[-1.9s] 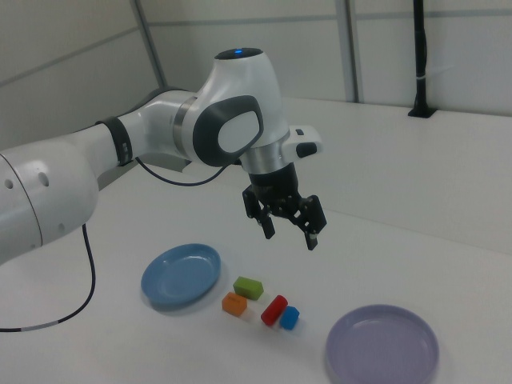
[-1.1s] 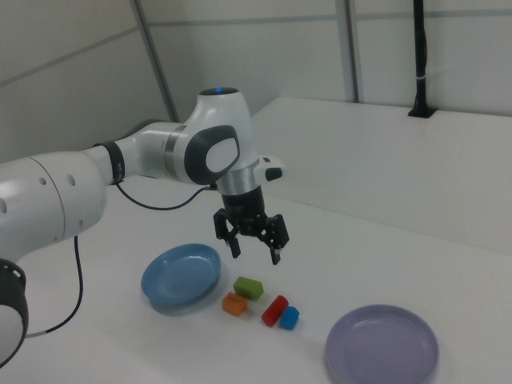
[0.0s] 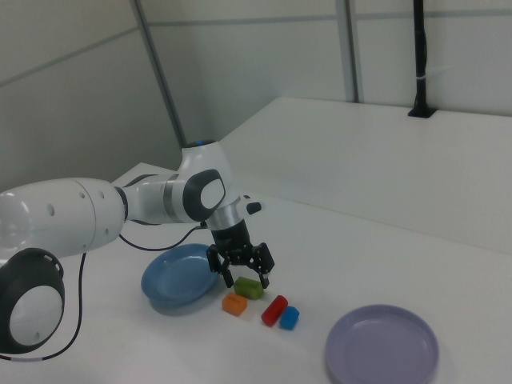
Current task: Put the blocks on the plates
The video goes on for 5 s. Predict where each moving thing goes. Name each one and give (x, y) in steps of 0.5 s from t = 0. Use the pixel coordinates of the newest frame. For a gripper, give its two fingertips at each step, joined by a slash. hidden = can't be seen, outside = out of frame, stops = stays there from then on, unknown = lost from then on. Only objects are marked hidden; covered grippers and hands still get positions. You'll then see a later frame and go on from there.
green block: (248, 288) (251, 287) (233, 280) (200, 269) (186, 272) (186, 284) stops
gripper: (265, 287)/(232, 287) (264, 291)/(241, 291) (264, 272)/(240, 272) (213, 262)/(190, 263) (190, 272)/(167, 275) (200, 267)/(169, 273) (232, 278)/(201, 280) (248, 298)/(220, 290) (239, 308)/(212, 298) (245, 307)/(218, 297) (248, 311)/(228, 305)

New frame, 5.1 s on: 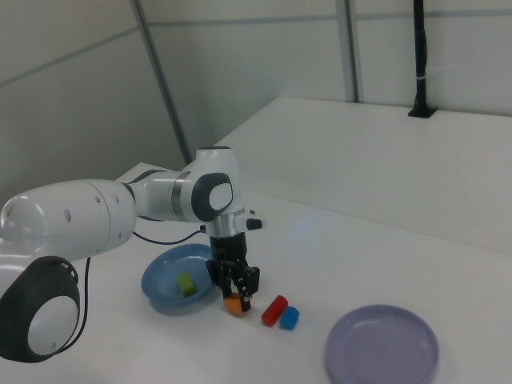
orange block: (235, 304) (236, 271) (218, 269) (201, 268) (198, 268) (200, 269) (201, 270) (201, 270) (201, 270) (201, 270) hidden
red cylinder: (274, 310) (274, 310) (274, 310) (274, 310) (274, 310) (274, 310) (274, 310) (273, 310) (271, 310) (287, 316) (326, 331)
gripper: (247, 310)/(229, 305) (247, 279)/(232, 274) (215, 252)/(199, 249) (210, 269)/(195, 266) (215, 270)/(189, 267) (249, 267)/(221, 261) (273, 288)/(245, 278) (281, 307)/(252, 297) (280, 318)/(256, 310) (282, 316)/(271, 312) (324, 308)/(313, 300)

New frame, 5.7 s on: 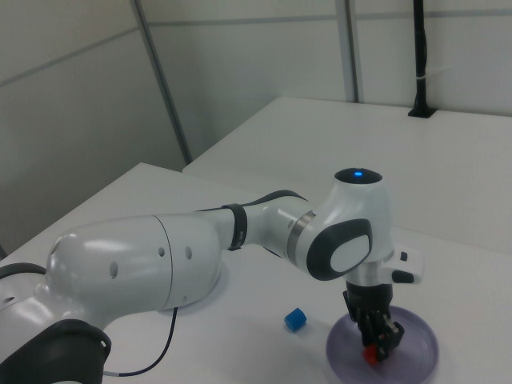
red cylinder: (378, 351) (384, 355) (392, 361) (399, 368) (403, 371) stops
blue block: (295, 320) (295, 320) (295, 320) (295, 320) (295, 321) (294, 321) (317, 328) (347, 336) (367, 342) stops
gripper: (383, 358)/(370, 346) (389, 358)/(362, 332) (342, 328)/(314, 305) (294, 317)/(266, 300) (300, 328)/(272, 311) (302, 330)/(284, 319) (320, 312)/(309, 303) (366, 337)/(354, 325) (375, 352)/(359, 337) (380, 324)/(349, 298) (338, 276)/(306, 256)

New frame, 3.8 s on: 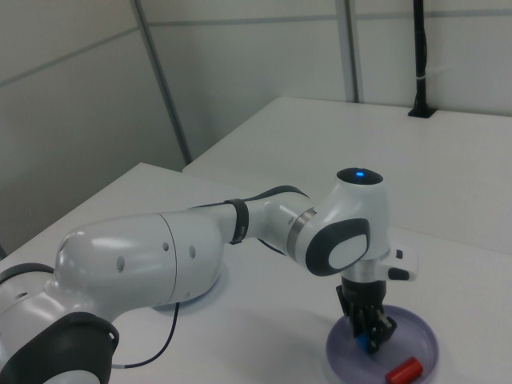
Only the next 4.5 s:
gripper: (373, 351)/(361, 339) (383, 344)/(355, 319) (354, 290)/(322, 268) (314, 261)/(281, 246) (305, 261)/(272, 249) (306, 262)/(274, 250) (303, 267)/(271, 254) (292, 266)/(260, 254) stops

